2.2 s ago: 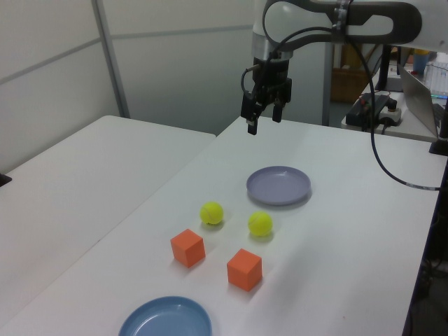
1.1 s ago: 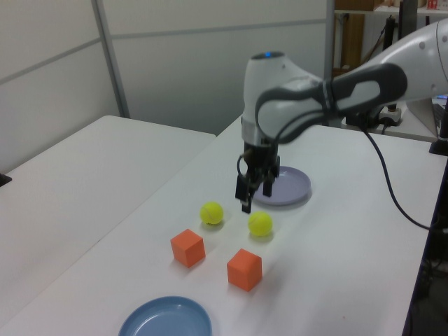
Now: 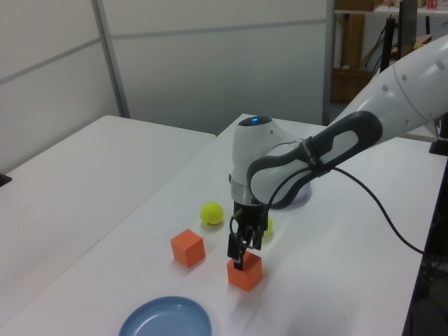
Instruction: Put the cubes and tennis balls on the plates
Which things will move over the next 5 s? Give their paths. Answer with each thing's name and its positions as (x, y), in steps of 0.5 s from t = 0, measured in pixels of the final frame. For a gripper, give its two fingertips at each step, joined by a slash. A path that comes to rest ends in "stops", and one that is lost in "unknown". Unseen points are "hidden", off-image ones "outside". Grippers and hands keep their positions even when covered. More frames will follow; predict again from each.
orange cube: (244, 270) (245, 270) (236, 267) (198, 265) (184, 295) (179, 317) stops
gripper: (257, 250)/(239, 268) (254, 258)/(236, 276) (244, 261)/(231, 274) (205, 258)/(191, 271) (189, 286)/(176, 305) (184, 307)/(171, 327) (184, 299)/(162, 327) (178, 240)/(151, 259) (202, 210)/(175, 224) (207, 212)/(180, 225) (208, 224)/(183, 238)

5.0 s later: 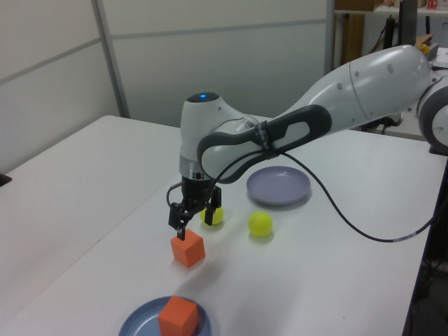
orange cube: (188, 248) (188, 248) (188, 248) (185, 245) (172, 233) (158, 268) (163, 289) (172, 299) stops
gripper: (208, 224)/(183, 237) (205, 230)/(179, 243) (207, 234)/(182, 247) (203, 245)/(179, 259) (184, 234)/(168, 244) (168, 260)/(153, 276) (179, 291)/(165, 310) (184, 293)/(170, 314) (194, 271)/(174, 301) (231, 188)/(206, 208) (261, 166)/(237, 180)

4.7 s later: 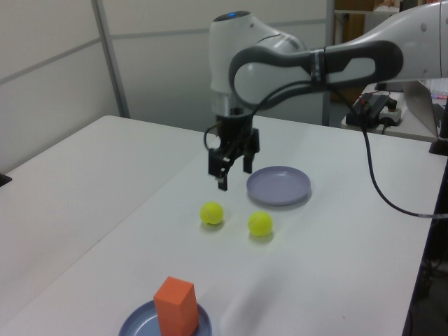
yellow tennis ball: (260, 224) (260, 224) (260, 224) (260, 224) (261, 224) (262, 223) (266, 216) (273, 190) (277, 179) (276, 188) (275, 192)
gripper: (248, 172)/(225, 188) (266, 170)/(241, 184) (273, 185)/(249, 197) (276, 198)/(252, 209) (278, 206)/(255, 219) (278, 214)/(256, 227) (273, 220)/(257, 229) (272, 182)/(256, 190) (287, 180)/(272, 187) (289, 181)/(269, 191) (267, 166)/(246, 177)

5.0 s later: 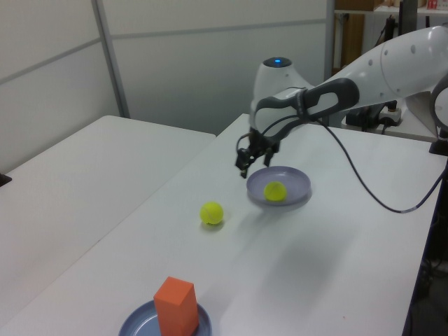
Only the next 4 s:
yellow tennis ball: (211, 213) (211, 213) (211, 213) (213, 210) (225, 184) (248, 170) (273, 173) stops
gripper: (267, 166)/(246, 177) (235, 187)/(214, 199) (225, 203)/(204, 216) (218, 212)/(203, 222) (218, 190)/(203, 198) (262, 164)/(247, 171) (284, 173)/(268, 181) (287, 144)/(265, 155) (267, 140)/(243, 153)

